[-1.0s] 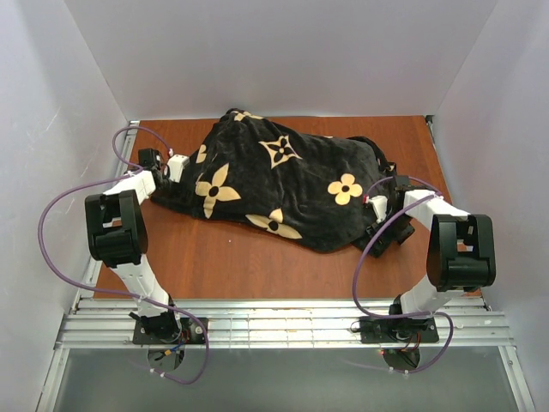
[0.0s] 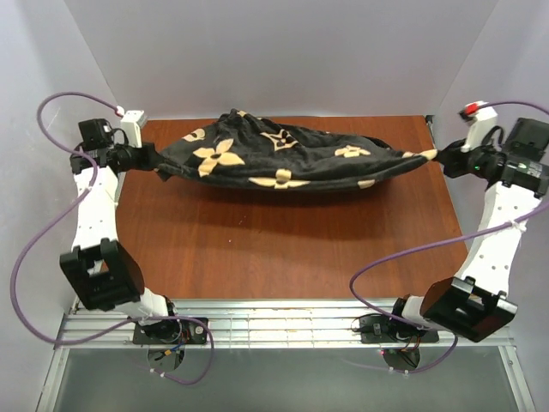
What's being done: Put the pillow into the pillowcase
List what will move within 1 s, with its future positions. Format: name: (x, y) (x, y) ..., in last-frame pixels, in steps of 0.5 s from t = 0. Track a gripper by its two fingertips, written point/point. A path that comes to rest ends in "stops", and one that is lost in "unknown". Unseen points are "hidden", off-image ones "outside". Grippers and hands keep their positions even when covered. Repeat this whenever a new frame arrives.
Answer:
black floral pillowcase: (282, 157) (282, 216) (283, 203)
left gripper: (160, 157)/(160, 162) (130, 137)/(127, 144) (163, 109)/(160, 114)
right gripper: (435, 154)/(436, 158) (468, 130)/(468, 135) (424, 105)/(426, 109)

